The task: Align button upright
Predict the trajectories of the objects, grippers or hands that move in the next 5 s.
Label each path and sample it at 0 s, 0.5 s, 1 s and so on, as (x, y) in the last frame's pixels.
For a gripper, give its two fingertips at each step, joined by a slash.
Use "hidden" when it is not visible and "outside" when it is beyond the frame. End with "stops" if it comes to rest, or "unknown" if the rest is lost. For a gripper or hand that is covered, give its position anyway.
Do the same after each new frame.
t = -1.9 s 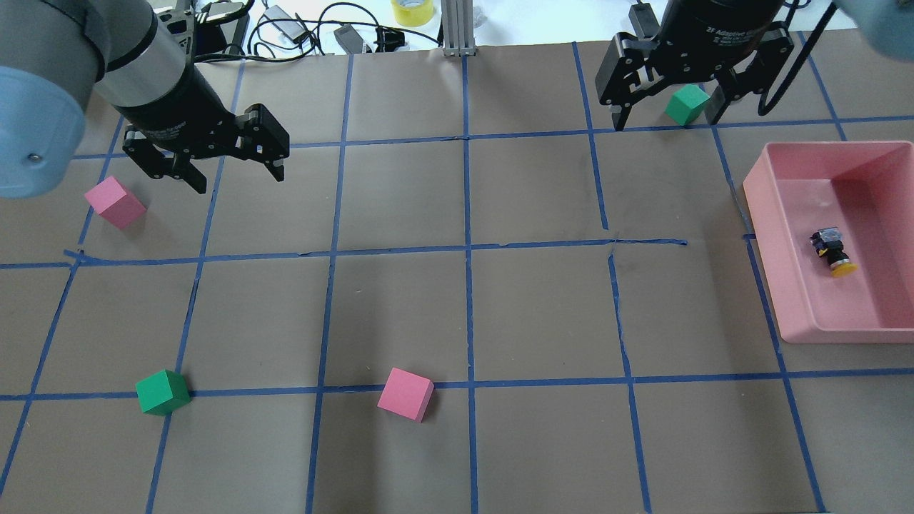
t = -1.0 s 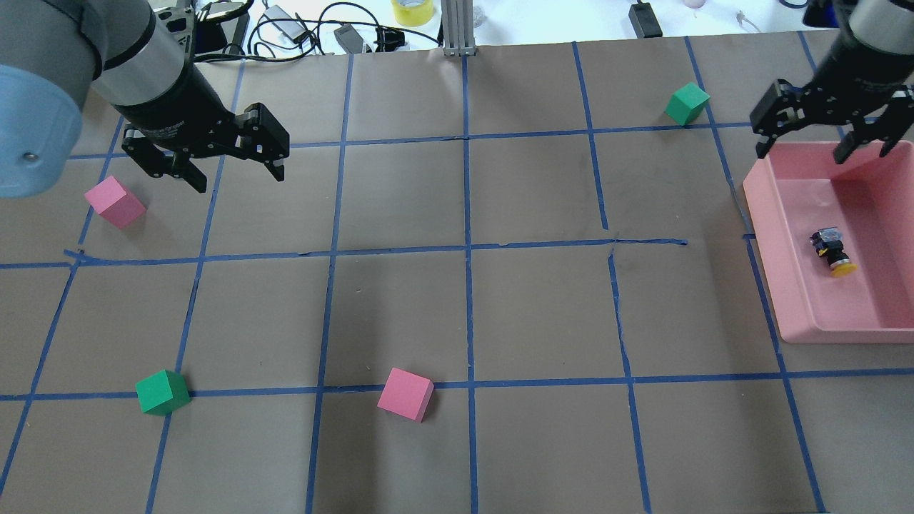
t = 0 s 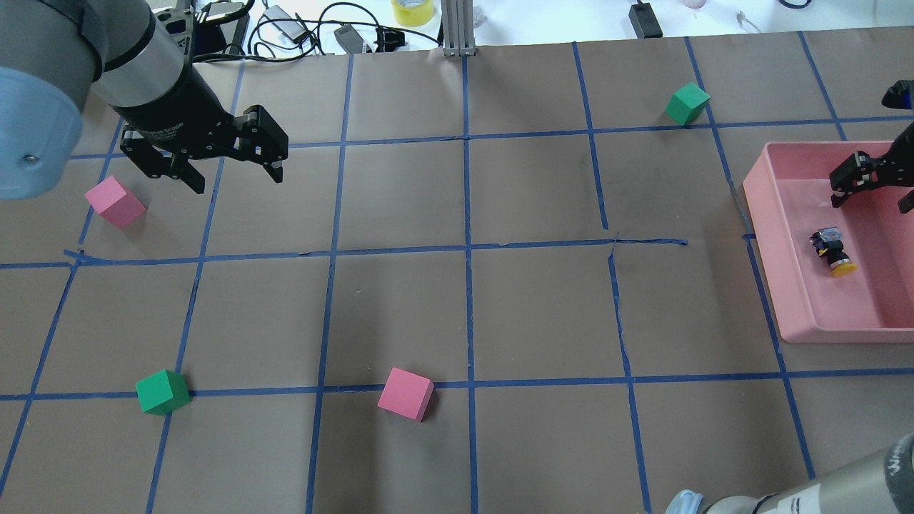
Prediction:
yellow-capped push button: (833, 251) (833, 251) (833, 251) (833, 251) (833, 251) (833, 251) (833, 251) (833, 251) (834, 252) (852, 236) (877, 181)
robot's right gripper: (842, 205)/(905, 211) (842, 225)/(902, 228) (841, 230)/(898, 230) (826, 224)/(879, 223) (816, 231)/(867, 229) (813, 235)/(863, 233) (809, 240)/(858, 237) (803, 246)/(851, 244) (812, 253)/(842, 251) (827, 241)/(851, 239) (863, 187)/(889, 185)

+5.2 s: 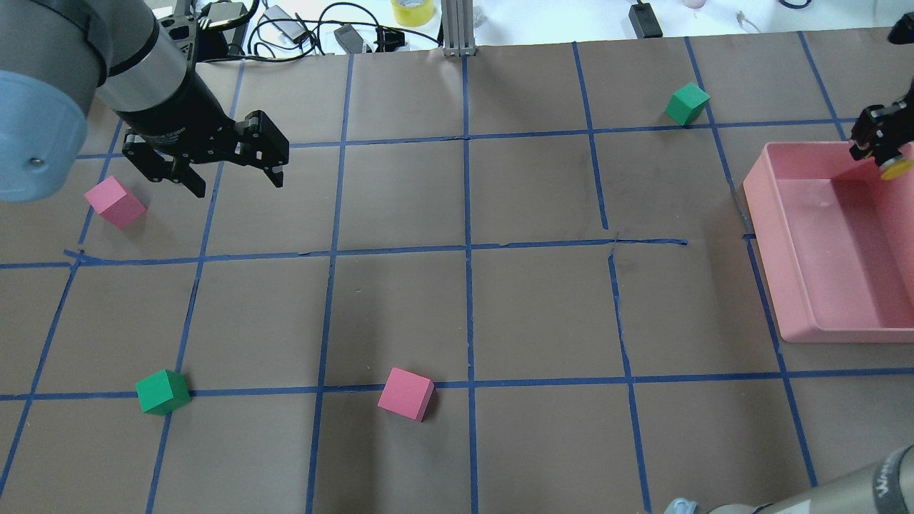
yellow-capped push button: (887, 153) (762, 129) (660, 140) (505, 206) (491, 220) (479, 232) (467, 245) stops
robot's right gripper: (860, 157)/(887, 154) (741, 126)/(769, 124) (589, 147)/(615, 147) (490, 202)/(513, 203) (468, 233)/(491, 233) (454, 241)/(477, 242) (453, 243)/(476, 243) (440, 238)/(489, 239) (441, 238)/(491, 239) (474, 191)/(529, 193) (585, 153)/(654, 155)

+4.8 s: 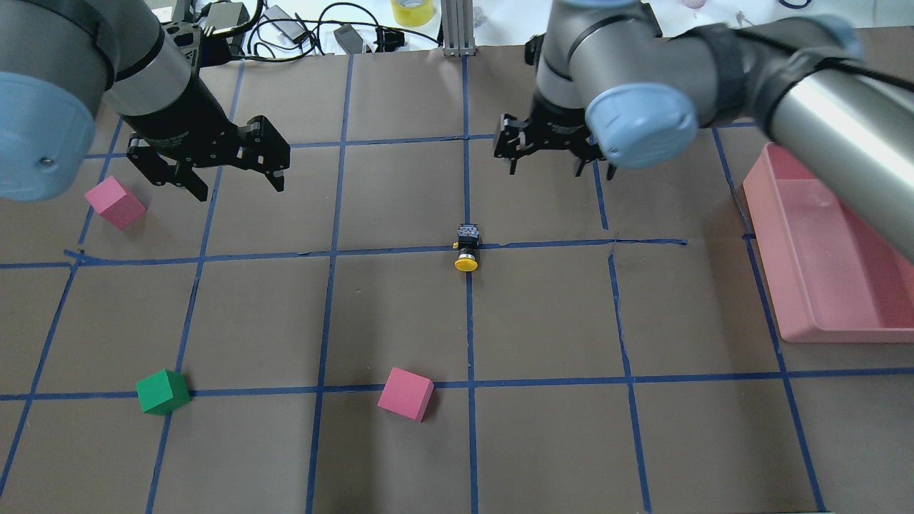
robot's left gripper: (209, 197)/(279, 187) (210, 201)/(279, 191) (255, 202)/(320, 195) (334, 221)/(391, 214) (387, 234)/(441, 227) (417, 243)/(467, 237) (431, 254)/(480, 249) (439, 262)/(484, 258) (455, 266)/(485, 263) (464, 266)/(485, 261) (476, 266)/(496, 255)
robot's right gripper: (547, 159)/(610, 162) (610, 148)/(685, 150) (622, 143)/(700, 143) (621, 141)/(699, 142) (618, 143)/(695, 144) (617, 145)/(694, 146) (619, 142)/(696, 143) (619, 141)/(695, 143) (620, 139)/(697, 140) (624, 132)/(700, 133) (626, 128)/(703, 130)

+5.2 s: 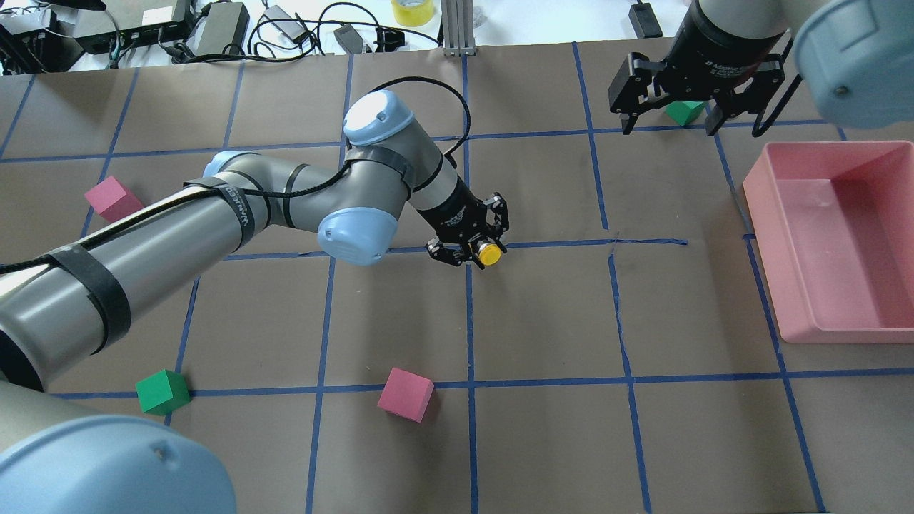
yellow-capped push button: (481, 248) (464, 250) (464, 255) (469, 255) (469, 253) (470, 256) (473, 260) (470, 262) stops
robot's left gripper: (482, 263)/(500, 248) (462, 263)/(480, 248) (464, 268)/(479, 250) (478, 275)/(489, 254) (473, 260)/(480, 238) (478, 264)/(484, 241) (479, 269)/(485, 246) (479, 272)/(485, 248) (468, 267)/(478, 227) (408, 202)/(426, 150) (288, 187)/(336, 155)

